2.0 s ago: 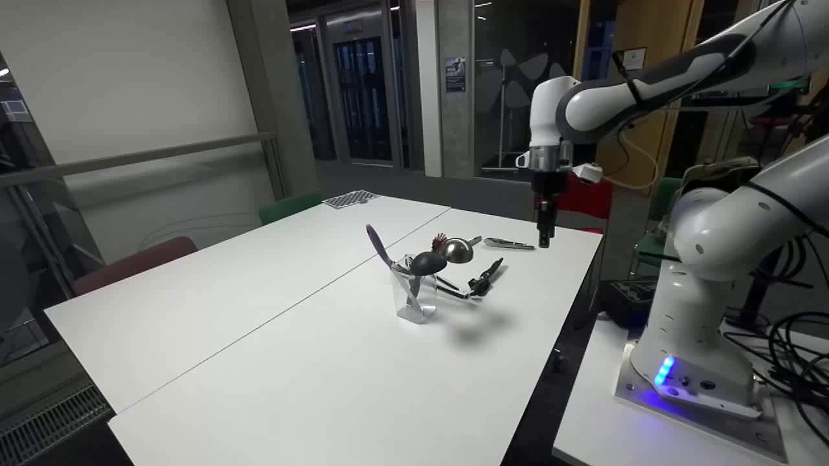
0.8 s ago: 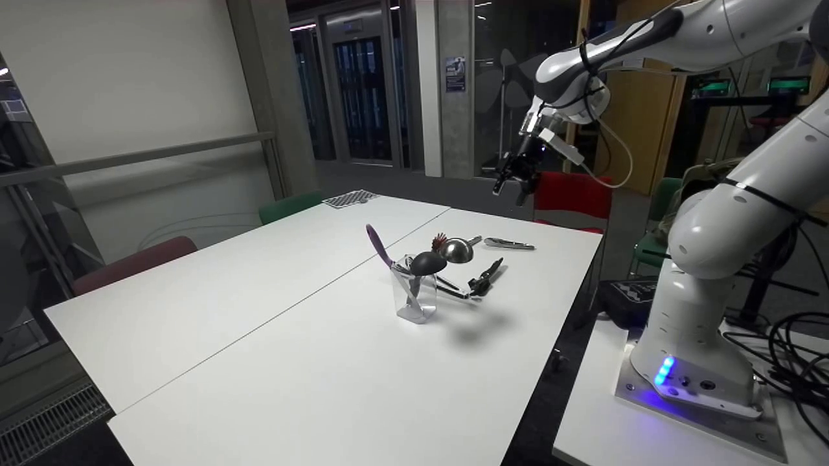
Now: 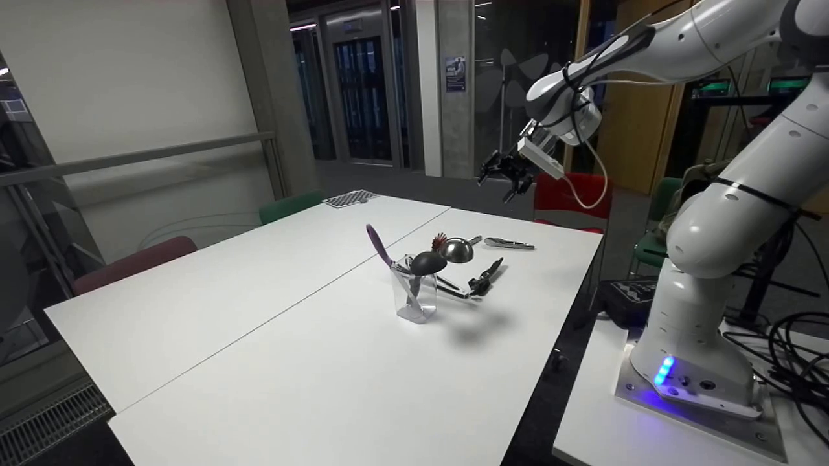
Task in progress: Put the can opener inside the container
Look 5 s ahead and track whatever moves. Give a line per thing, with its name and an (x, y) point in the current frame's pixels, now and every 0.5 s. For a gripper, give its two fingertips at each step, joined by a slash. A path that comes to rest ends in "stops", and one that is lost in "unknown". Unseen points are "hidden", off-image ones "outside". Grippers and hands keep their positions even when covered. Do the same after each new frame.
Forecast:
gripper: (503, 201)/(480, 186) (503, 202)/(480, 187) (507, 222)/(482, 210) (519, 229)/(496, 228) (515, 235)/(496, 233) (502, 234)/(479, 224) (494, 236)/(469, 224) (491, 239)/(467, 225) (489, 250)/(465, 238) (484, 268)/(463, 257) (487, 272)/(467, 260)

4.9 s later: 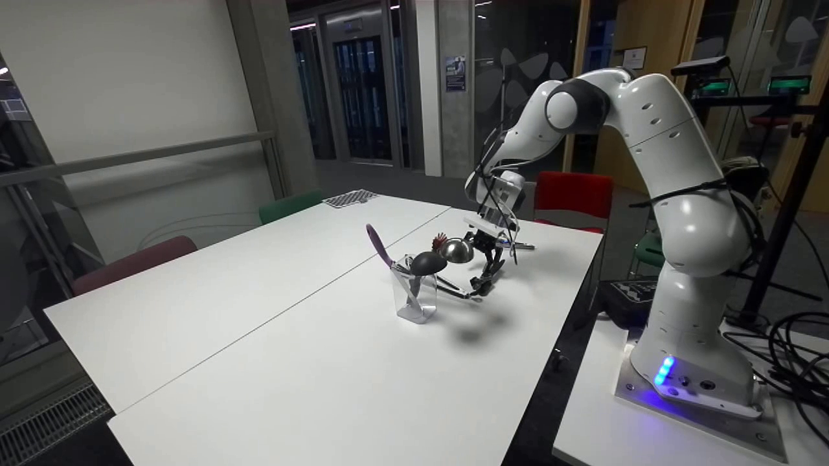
gripper: (484, 271)/(465, 260) (494, 271)/(474, 259) (502, 269)/(481, 256) (502, 276)/(478, 265) (503, 284)/(479, 275) (502, 287)/(478, 278) (496, 284)/(473, 275) (495, 288)/(472, 279) stops

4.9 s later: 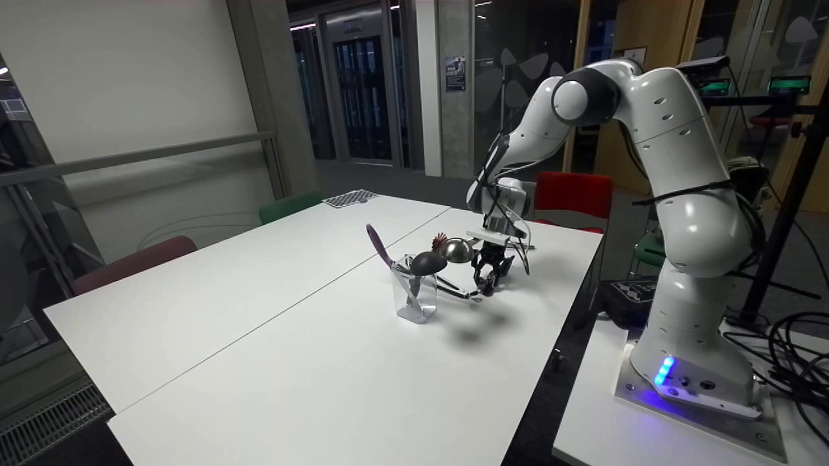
black can opener: (488, 280) (490, 268) (492, 252) (495, 229) (493, 217) (486, 215) (479, 212) (473, 210) (461, 208) (451, 204) (442, 204)
gripper: (493, 287)/(478, 281) (495, 278)/(479, 272) (500, 261)/(481, 256) (500, 239)/(481, 230) (503, 221)/(487, 206) (503, 210)/(487, 193) (498, 212)/(481, 196) (497, 206)/(478, 192) (485, 200)/(465, 187) (475, 196)/(454, 184) (467, 193)/(446, 183)

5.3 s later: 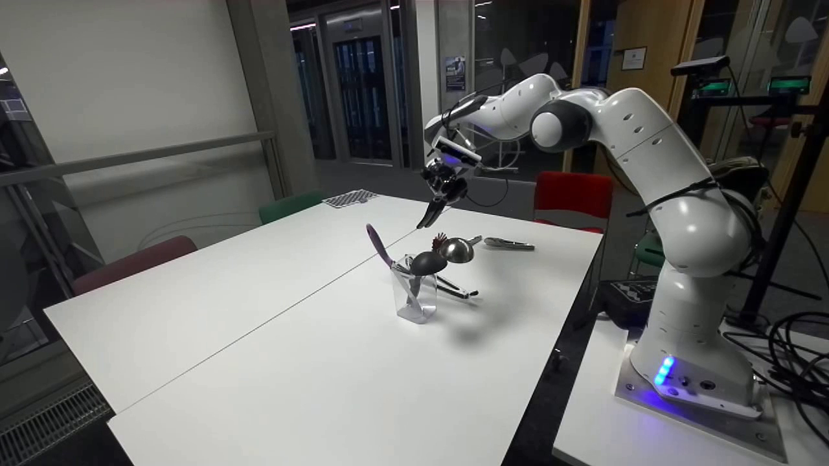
black can opener: (437, 206) (425, 214) (420, 223) (417, 230) (414, 236) (413, 240) (414, 245) (415, 249) (416, 254) (416, 261) (418, 271)
gripper: (459, 195)/(437, 186) (440, 202)/(418, 196) (431, 212)/(408, 208) (428, 215)/(406, 213) (424, 218)/(402, 217) (422, 222)/(400, 221) (423, 229)/(401, 228) (425, 231)/(403, 231) (423, 234)/(402, 234) (419, 245)/(399, 246) (425, 252)/(403, 252)

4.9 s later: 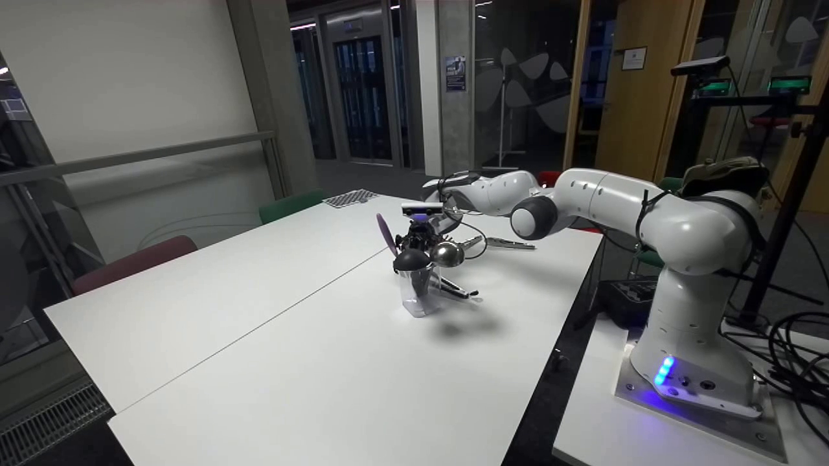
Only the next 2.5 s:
gripper: (423, 251)/(403, 251) (435, 257)/(406, 258) (432, 241)/(403, 239) (448, 217)/(421, 218) (479, 208)/(455, 217) (480, 204)/(459, 214)

